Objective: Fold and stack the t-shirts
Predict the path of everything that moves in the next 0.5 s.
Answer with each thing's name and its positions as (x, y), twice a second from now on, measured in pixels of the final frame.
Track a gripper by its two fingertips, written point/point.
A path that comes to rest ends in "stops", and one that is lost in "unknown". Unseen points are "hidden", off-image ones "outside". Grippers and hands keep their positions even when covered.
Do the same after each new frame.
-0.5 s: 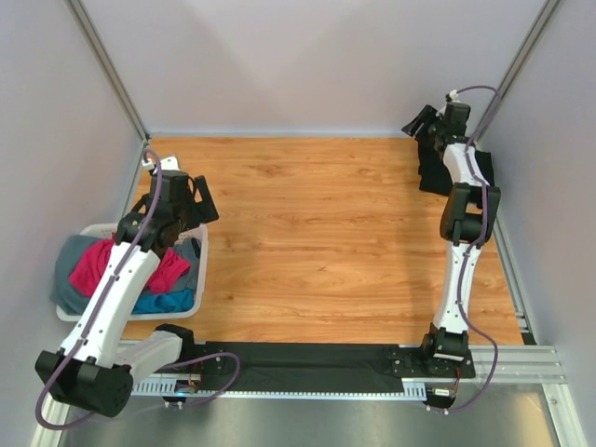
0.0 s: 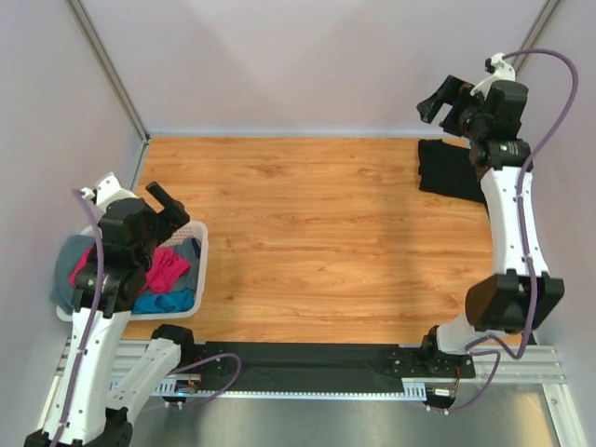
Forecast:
robot's left gripper: (151, 224)/(181, 203) (161, 252)/(186, 227)
robot's right gripper: (421, 107)/(451, 118) (397, 215)/(421, 231)

